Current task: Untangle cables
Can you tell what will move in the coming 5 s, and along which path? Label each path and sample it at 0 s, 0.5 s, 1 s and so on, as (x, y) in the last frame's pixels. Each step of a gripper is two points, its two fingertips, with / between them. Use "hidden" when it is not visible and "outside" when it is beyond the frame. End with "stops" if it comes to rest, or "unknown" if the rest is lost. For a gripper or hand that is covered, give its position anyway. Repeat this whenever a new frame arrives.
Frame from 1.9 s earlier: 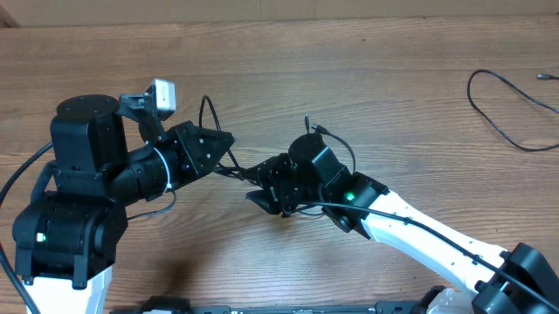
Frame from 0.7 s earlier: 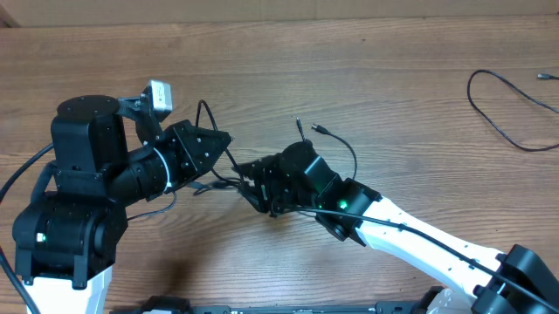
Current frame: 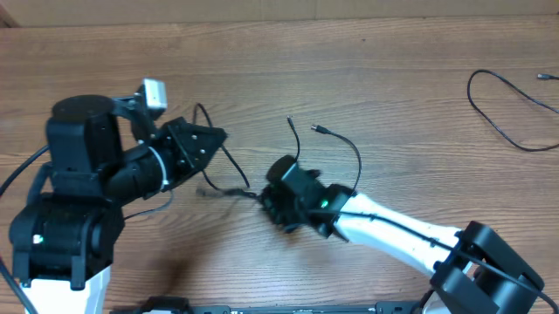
black USB cable: (231, 164) (213, 159) (208, 161) (206, 165) (219, 166) (248, 178) (279, 195) (267, 213) (197, 266) (198, 262) (199, 259)
thin black cable: (291, 184) (287, 180) (287, 180) (293, 180) (317, 167) (406, 164) (515, 169) (516, 178) (527, 184) (508, 181) (489, 179)
robot's left gripper: (221, 133)/(221, 133) (172, 126)/(172, 126) (173, 128)/(173, 128) (175, 135)/(175, 135) (172, 148)/(173, 147) (149, 165)/(149, 165) (117, 203)/(117, 202) (87, 220)/(87, 220) (46, 254)/(45, 252) (63, 156)/(63, 155) (139, 200)/(169, 157)
robot's right gripper: (264, 202)/(265, 206) (334, 169)/(346, 183) (280, 174)/(301, 205) (263, 182)/(268, 197) (294, 177)/(294, 177) (496, 130)/(496, 130) outside outside outside (538, 155)/(538, 155) (500, 145)/(500, 145)

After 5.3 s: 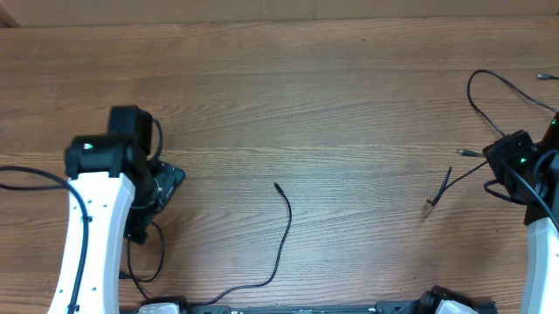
black USB cable: (199, 256) (207, 231) (218, 195) (228, 189) (238, 209) (248, 229) (252, 232) (253, 228) (252, 215) (251, 201) (250, 197)
thin black cable: (476, 177) (475, 180) (476, 182) (476, 183) (475, 184) (474, 185) (473, 186) (473, 186) (473, 186) (473, 186) (465, 177)
robot's left gripper: (145, 233)/(170, 190) (148, 241)/(164, 207) (180, 189)/(180, 189) (231, 120)/(231, 120) (228, 187)/(269, 181) (230, 205)/(270, 196) (208, 235)/(249, 218) (191, 261)/(221, 228) (214, 269)/(219, 260) (214, 214)/(215, 211) (192, 191)/(204, 152)
robot's right gripper: (496, 152)/(496, 152) (497, 160)/(497, 160) (497, 165)/(497, 165) (496, 168)/(496, 168) (496, 169)/(496, 169) (490, 175)/(490, 175) (486, 178)/(486, 178) stops

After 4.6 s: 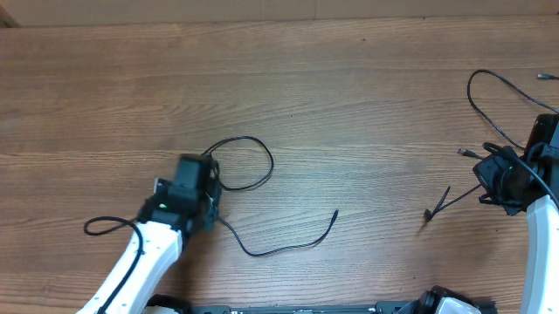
thin black cable: (473, 186) (461, 174) (455, 142) (453, 64) (435, 58) (429, 68) (404, 66) (382, 72) stops
robot's left gripper: (210, 198)/(212, 191) (186, 184)/(201, 147) (167, 222)/(195, 188) (152, 234)/(184, 200) (146, 239)/(179, 205) (147, 245)/(180, 210) (145, 245)/(178, 210) (146, 239)/(179, 204) (141, 215)/(174, 183) (104, 208)/(138, 169) (93, 223)/(129, 182)
robot's right gripper: (486, 179)/(486, 179) (478, 171)/(478, 171) (462, 108)/(462, 108) (491, 19)/(491, 19) (460, 12)/(460, 12) (416, 31)/(447, 46) outside (468, 14)/(521, 24) (327, 114)/(368, 112) (277, 139)/(300, 143) (266, 153)/(287, 161)

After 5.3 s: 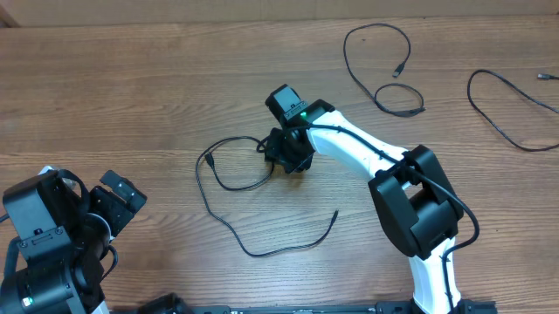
black USB cable: (250, 197) (248, 197) (277, 198) (285, 207) (286, 218) (287, 231) (288, 241) (288, 241) (288, 241) (288, 241) (290, 227)
robot's right gripper: (270, 160)/(284, 165) (262, 172)/(264, 172) (320, 164)/(320, 164) (319, 152)/(319, 152) (300, 173)/(304, 173) (274, 163)/(318, 155) (325, 183)/(375, 196) (245, 201)/(283, 209) (237, 255)/(265, 251) (223, 251)/(243, 245) (240, 230)/(240, 230)

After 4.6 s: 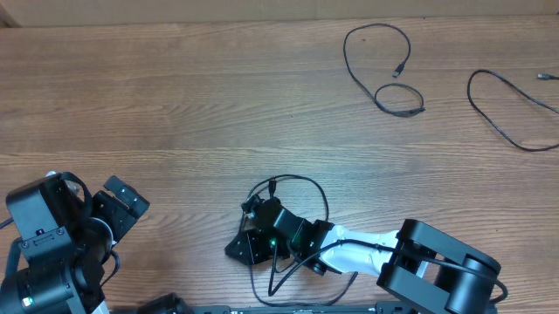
black USB cable: (288, 241) (291, 223) (286, 118) (318, 126) (364, 124) (408, 121) (445, 122) (398, 93) (540, 150) (510, 144) (496, 144)
robot's right gripper: (229, 250)/(239, 247) (245, 213)/(245, 213) (272, 95)/(272, 95) (334, 86)/(334, 86) (417, 85)/(417, 85) (456, 80)/(456, 80) (469, 70)/(469, 70) (476, 40)/(476, 40) outside outside outside

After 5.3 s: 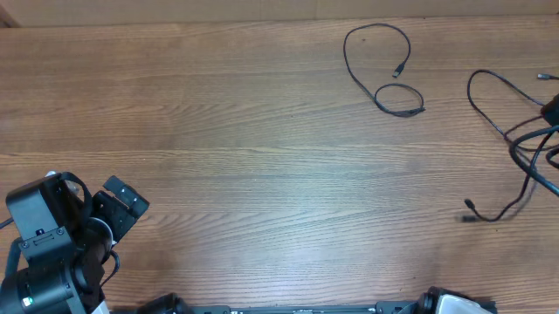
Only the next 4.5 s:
black USB cable: (516, 174) (483, 173) (457, 201) (444, 205) (439, 206) (433, 206) (431, 203) (444, 184) (450, 176) (450, 176)
robot's right gripper: outside (518, 133)/(518, 133) (492, 151)/(509, 163) (473, 136)/(512, 166) (395, 151)/(432, 174) (360, 191)/(398, 208) (389, 182)/(389, 182) (426, 144)/(426, 144) (408, 134)/(449, 149) (455, 32)/(507, 49)

